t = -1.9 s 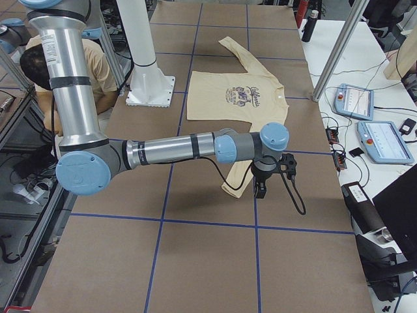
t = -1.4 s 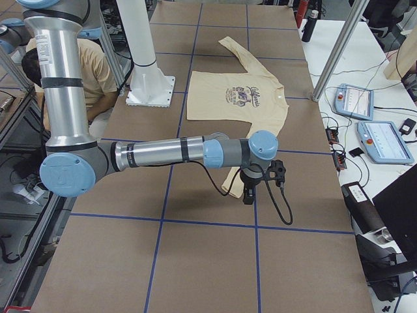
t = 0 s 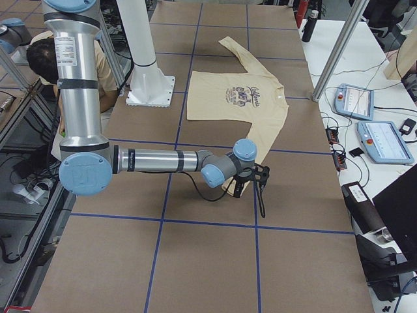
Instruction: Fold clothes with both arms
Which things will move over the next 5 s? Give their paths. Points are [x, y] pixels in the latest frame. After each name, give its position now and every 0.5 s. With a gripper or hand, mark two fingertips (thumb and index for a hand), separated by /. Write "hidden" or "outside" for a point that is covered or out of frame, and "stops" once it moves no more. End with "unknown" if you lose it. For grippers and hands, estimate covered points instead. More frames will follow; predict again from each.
hand on the left: [64, 134]/[62, 137] [68, 136]/[66, 140] [71, 138]/[68, 143] [62, 139]/[58, 144] [54, 140]/[49, 146] [61, 128]/[57, 133] [67, 119]/[65, 121] [67, 112]/[68, 115] [69, 107]/[72, 111] [74, 106]/[80, 111] [77, 105]/[85, 110]
robot's right gripper: [243, 179]/[238, 195] [243, 181]/[238, 196] [243, 184]/[238, 198] [242, 187]/[237, 199] [240, 189]/[237, 199] [239, 191]/[235, 201] [238, 193]/[235, 200] [237, 194]/[237, 194] [240, 181]/[240, 182] [247, 139]/[247, 139] [256, 92]/[256, 92]

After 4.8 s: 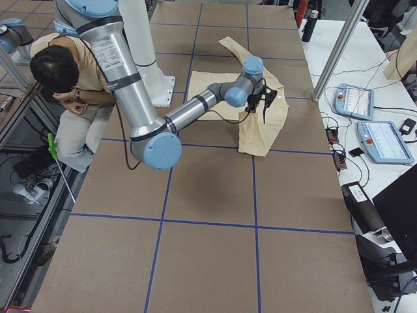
hand on the left: [76, 105]/[84, 111] [77, 104]/[85, 110] [78, 103]/[87, 108] [79, 103]/[87, 107] [79, 103]/[87, 106] [79, 102]/[87, 105] [77, 103]/[84, 106] [75, 104]/[82, 108] [68, 105]/[70, 110] [60, 106]/[58, 113] [60, 107]/[55, 114]
hand on the right: [57, 93]/[53, 96] [57, 92]/[53, 96] [57, 92]/[53, 95] [57, 91]/[53, 95] [57, 91]/[53, 95] [57, 91]/[53, 95] [58, 92]/[54, 96] [59, 93]/[55, 98] [58, 98]/[53, 103] [57, 105]/[52, 109] [58, 111]/[53, 115]
robot's left gripper: outside outside outside outside/[235, 0] [237, 2]/[233, 5] [233, 10]/[229, 13] [230, 19]/[227, 23] [228, 27]/[225, 31] [228, 34]/[226, 38] [228, 36]/[226, 39] [228, 38]/[227, 40]
robot's right gripper: [254, 110]/[254, 110] [259, 75]/[259, 75] [258, 63]/[258, 63] [261, 61]/[261, 61] [268, 55]/[264, 60] [269, 46]/[260, 57] [265, 49]/[256, 61] [261, 55]/[252, 67] [258, 58]/[250, 70] stops

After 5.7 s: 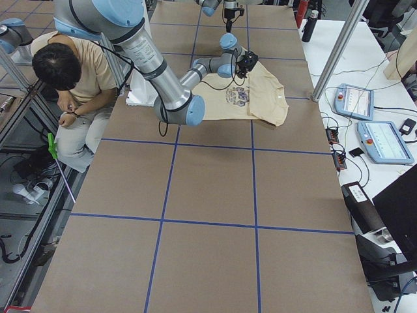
hand on the left: [74, 106]/[71, 112] [74, 105]/[72, 111] [74, 106]/[71, 112] [71, 109]/[68, 115] [69, 112]/[66, 118] [67, 118]/[63, 125] [65, 126]/[61, 133] [63, 134]/[58, 141] stops
hand on the right: [63, 117]/[59, 124] [65, 119]/[62, 126] [67, 120]/[65, 127] [67, 120]/[65, 127] [67, 121]/[65, 127] [66, 124]/[64, 132] [64, 130]/[64, 139] [61, 136]/[64, 147] stops
robot's left gripper: [230, 38]/[230, 38] [240, 47]/[240, 47] [255, 66]/[255, 66] [272, 85]/[272, 85] [279, 90]/[279, 90] [279, 94]/[280, 94] [277, 95]/[283, 94] [270, 93]/[277, 91] [250, 78]/[255, 77] [243, 70]/[245, 69] [243, 70]/[245, 69]
robot's right gripper: [254, 67]/[247, 79] [254, 93]/[248, 107] [253, 122]/[247, 136] [245, 141]/[241, 157] [244, 145]/[240, 160] [244, 145]/[239, 161] [243, 146]/[239, 161] [235, 131]/[229, 146] [216, 116]/[207, 129] [203, 114]/[193, 125] [196, 114]/[185, 124]

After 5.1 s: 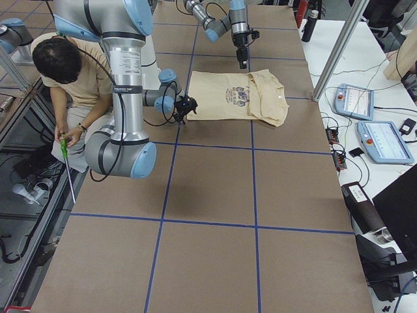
robot's left gripper: [243, 70]/[245, 69] [243, 69]/[245, 69] [243, 70]/[245, 70] [242, 70]/[245, 70] [242, 70]/[245, 70] [226, 67]/[229, 68] [208, 68]/[210, 71] [199, 69]/[201, 73] [192, 71]/[194, 75] stops
robot's right gripper: [195, 114]/[185, 124] [193, 114]/[183, 123] [191, 115]/[183, 122] [188, 118]/[187, 119] [188, 116]/[188, 116] stops

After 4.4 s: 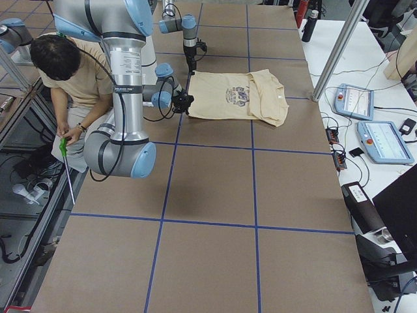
cream long-sleeved printed shirt: [238, 96] [238, 96] [238, 96] [239, 96] [241, 95] [249, 95] [256, 96] [261, 96] stops
green-handled reacher tool: [69, 179] [69, 179] [68, 180] [68, 180] [68, 179] [70, 176] [73, 172] [66, 172] [46, 176] [27, 179] [27, 186]
robot's left gripper: [191, 72]/[194, 75] [192, 72]/[194, 75] [193, 73]/[193, 73] [192, 67]/[192, 67] [213, 56]/[213, 56] [245, 53]/[245, 53] [264, 58]/[264, 58] [274, 63]/[274, 63] [277, 66]/[277, 66] [274, 70]/[275, 70] [272, 69]/[274, 71]
robot's right gripper: [188, 114]/[188, 114] [188, 114]/[188, 114] [188, 115]/[188, 115] [189, 110]/[189, 110] [211, 101]/[211, 101] [251, 97]/[251, 97] [274, 105]/[274, 105] [279, 113]/[279, 113] [280, 118]/[280, 118] [279, 118]/[279, 118] [281, 115]/[280, 116]

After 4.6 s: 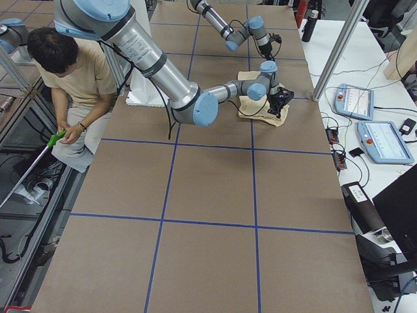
cream long-sleeved printed shirt: [263, 98] [263, 98] [263, 98] [263, 98] [263, 98] [262, 98] [262, 97] [246, 100] [230, 104] [223, 105] [219, 105]
green-handled reacher tool: [21, 181] [29, 188] [38, 196] [41, 199] [43, 201] [43, 201] [39, 199] [43, 199] [47, 199] [53, 196] [59, 193]
hand on the left: [68, 128]/[61, 134] [71, 127]/[65, 133] [74, 126]/[69, 132] [76, 126]/[71, 133] [78, 127]/[73, 134] [70, 129]/[63, 136] [56, 133]/[46, 139] [61, 132]/[53, 139] [67, 132]/[61, 138] [65, 130]/[59, 136] [62, 129]/[55, 134]
hand on the right: [65, 134]/[60, 142] [62, 138]/[61, 147] [60, 141]/[62, 152] [62, 144]/[65, 153] [65, 145]/[67, 153] [66, 146]/[68, 153] [66, 145]/[68, 153] [66, 145]/[69, 153] stops
robot's left gripper: [274, 70]/[274, 70] [272, 68]/[274, 71] [269, 63]/[272, 65] [266, 60]/[268, 62] [266, 58]/[268, 60] [265, 58]/[267, 60] [265, 58]/[267, 60] [265, 59]/[267, 60] [261, 59]/[263, 61] [251, 63]/[253, 63] [230, 67]/[232, 68]
robot's right gripper: [279, 118]/[279, 118] [284, 112]/[281, 115] [285, 97]/[275, 108] [256, 102]/[246, 113] [250, 109]/[240, 119] [247, 110]/[238, 119] [243, 113]/[241, 115] [240, 110]/[240, 111] [205, 102]/[205, 102] [172, 99]/[167, 102] [185, 94]/[174, 103]

